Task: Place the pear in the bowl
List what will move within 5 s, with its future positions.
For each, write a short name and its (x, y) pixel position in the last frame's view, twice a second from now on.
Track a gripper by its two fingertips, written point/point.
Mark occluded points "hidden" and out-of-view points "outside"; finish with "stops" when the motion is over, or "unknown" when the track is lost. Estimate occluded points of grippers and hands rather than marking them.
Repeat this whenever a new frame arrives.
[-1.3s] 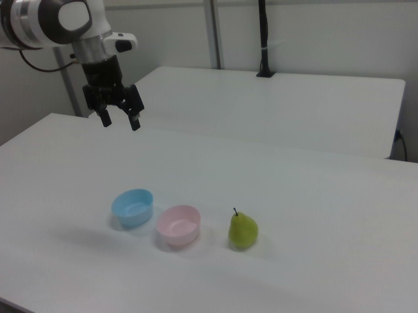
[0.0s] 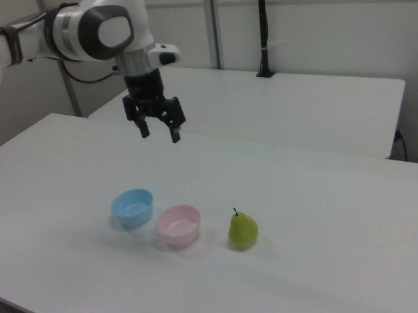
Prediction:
green pear: (243, 230) (243, 230) (243, 230) (243, 230) (245, 231) (237, 224) (209, 213) (186, 209) (185, 215) (183, 222) (182, 221)
gripper: (176, 141)/(148, 137) (216, 168)/(186, 163) (245, 202)/(214, 195) (255, 220)/(226, 214) (256, 230)/(236, 226) (254, 225)/(233, 221) (217, 215)/(197, 212) (189, 204)/(171, 202) (186, 213)/(168, 210) (189, 213)/(169, 210) (191, 185)/(164, 182)

